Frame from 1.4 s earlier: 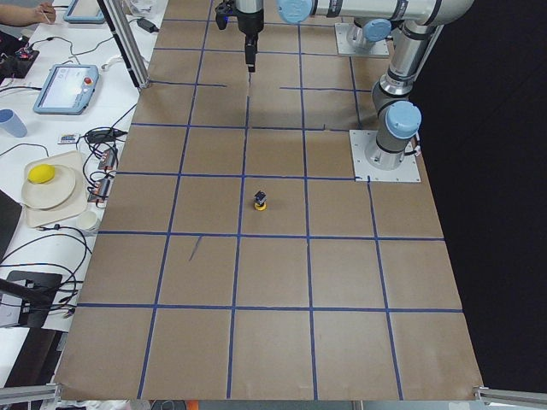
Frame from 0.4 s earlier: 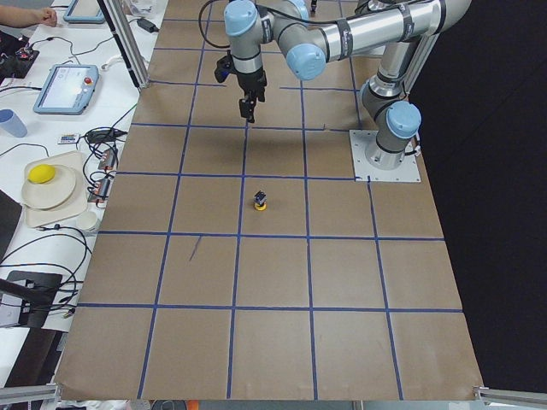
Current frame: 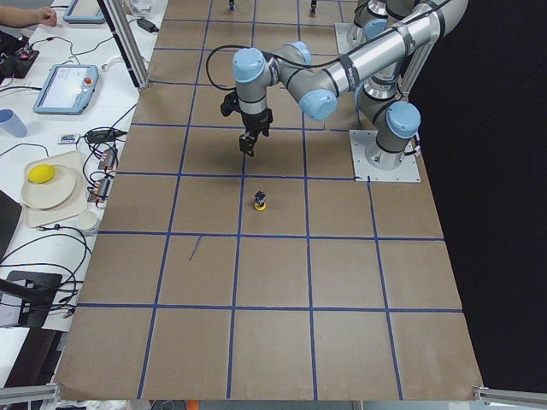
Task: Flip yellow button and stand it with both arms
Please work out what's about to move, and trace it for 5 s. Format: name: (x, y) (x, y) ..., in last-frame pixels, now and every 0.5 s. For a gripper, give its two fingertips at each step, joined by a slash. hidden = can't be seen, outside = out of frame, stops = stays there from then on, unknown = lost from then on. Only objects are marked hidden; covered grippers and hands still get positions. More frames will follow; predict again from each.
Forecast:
yellow push button with black body: (260, 201) (260, 201) (260, 201) (260, 201) (260, 201) (259, 199) (253, 177) (252, 143) hidden hidden hidden
robot's left gripper: (252, 156)/(266, 138) (251, 188)/(267, 171) (256, 198)/(272, 182) (252, 204)/(268, 188) (253, 205)/(268, 190) (256, 203)/(263, 196) (250, 180)/(257, 174) (249, 127)/(256, 120) (256, 71)/(260, 61) (261, 24)/(262, 12) outside

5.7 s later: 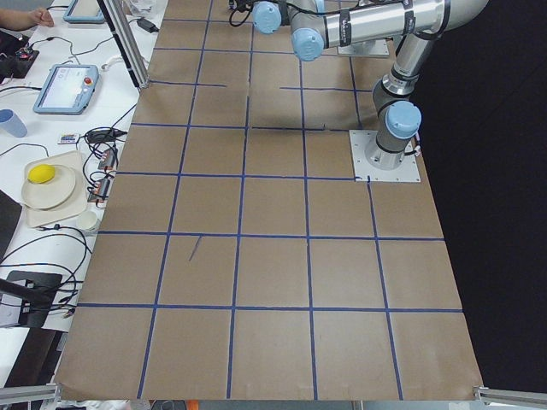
robot's left gripper: outside outside outside outside outside outside outside outside (254, 27)/outside (251, 58)/(251, 32) (255, 74)/(254, 53)

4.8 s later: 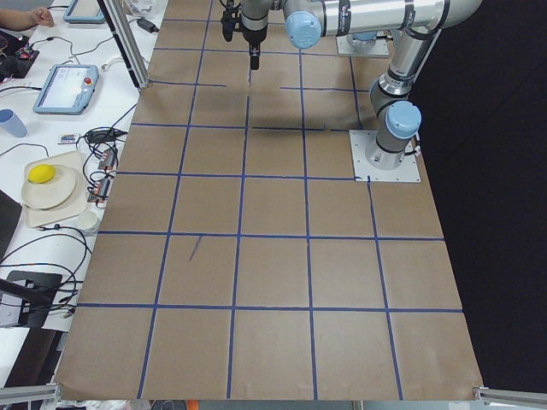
robot's left gripper: (254, 69)/(253, 47) (254, 70)/(254, 50) (251, 58)/(253, 41) (254, 59)/(258, 43) (259, 68)/(262, 51) (259, 68)/(262, 51) (257, 66)/(260, 49) (258, 62)/(261, 46) (258, 63)/(262, 46) (257, 63)/(261, 46) (261, 57)/(264, 40)
robot's right gripper: outside outside outside outside outside (276, 1)/(270, 2) (276, 3)/(270, 3) outside outside outside outside

